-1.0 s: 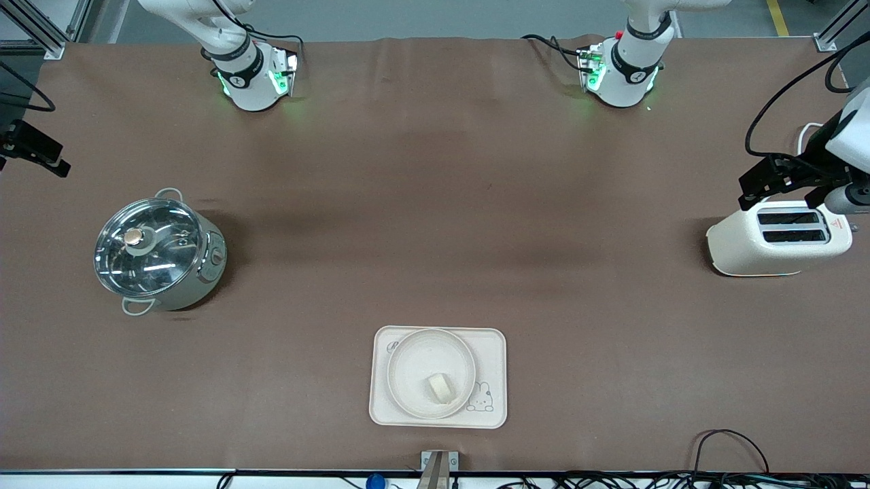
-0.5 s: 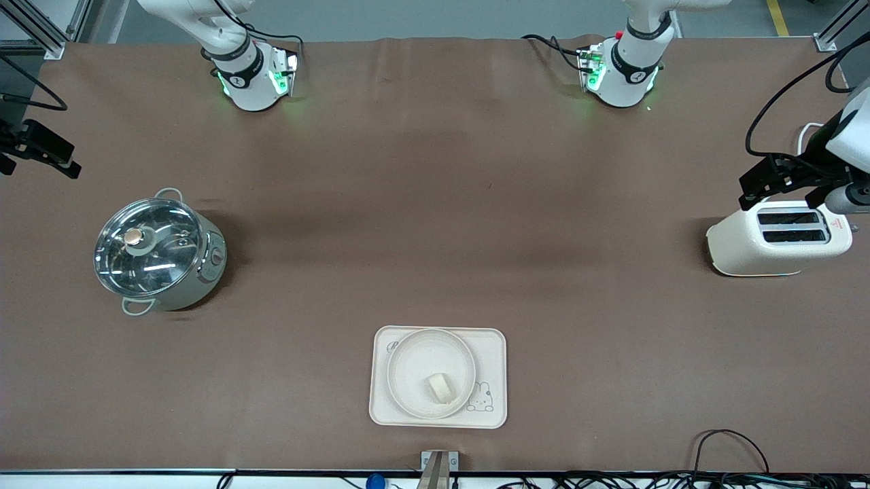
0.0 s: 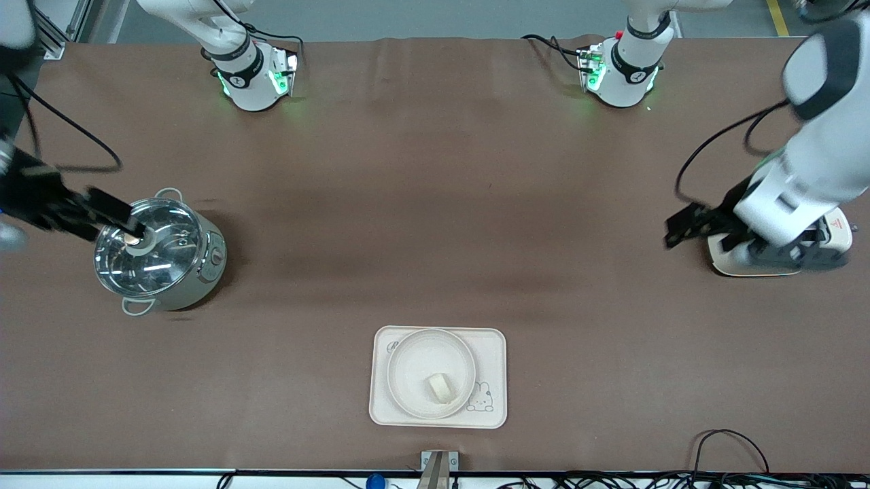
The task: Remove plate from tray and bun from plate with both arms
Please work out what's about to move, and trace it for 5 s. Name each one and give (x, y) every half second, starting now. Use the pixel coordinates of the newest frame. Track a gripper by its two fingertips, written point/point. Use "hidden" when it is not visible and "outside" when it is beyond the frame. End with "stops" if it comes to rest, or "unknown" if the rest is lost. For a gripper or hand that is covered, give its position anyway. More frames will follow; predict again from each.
round cream plate: (432, 374) (432, 374) (432, 374) (432, 374) (438, 357) (447, 332) (455, 307) (446, 288) stops
small pale bun: (440, 388) (440, 388) (440, 388) (440, 388) (449, 366) (462, 331) (474, 299) hidden hidden hidden hidden
robot's left gripper: (669, 244)/(719, 247) (538, 326)/(577, 321) (496, 336)/(531, 331) (498, 335)/(535, 333) (492, 316)/(529, 310) (491, 313)/(528, 305) (495, 307)/(533, 298) (475, 298)/(510, 286) (454, 298)/(487, 286) (445, 292)/(476, 280) (448, 288)/(469, 280)
robot's right gripper: (97, 236)/(141, 233) (278, 315)/(311, 320) (361, 333)/(391, 343) (379, 345)/(406, 354) (398, 354)/(407, 356) (401, 358)/(403, 358) (417, 300)/(419, 299) (403, 285)/(416, 285) (342, 295)/(375, 293) (194, 275)/(235, 269) (70, 215)/(124, 209)

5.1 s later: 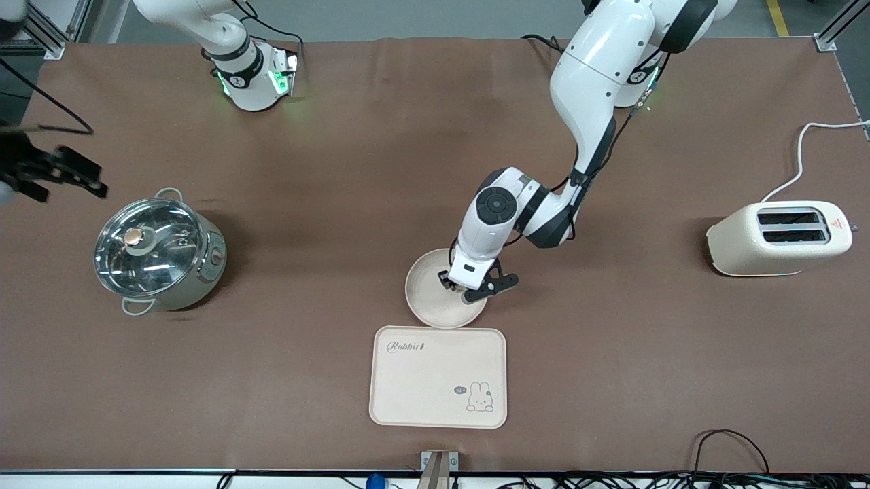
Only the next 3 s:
robot's left gripper: (451, 287)/(467, 281) (469, 290)/(474, 288) (589, 301)/(593, 300) (601, 292)/(613, 291) (630, 299)/(672, 299) (691, 232)/(746, 231) (753, 197)/(812, 195)
robot's right gripper: (49, 197)/(103, 193) outside/(58, 148) (1, 150)/(63, 150) stops

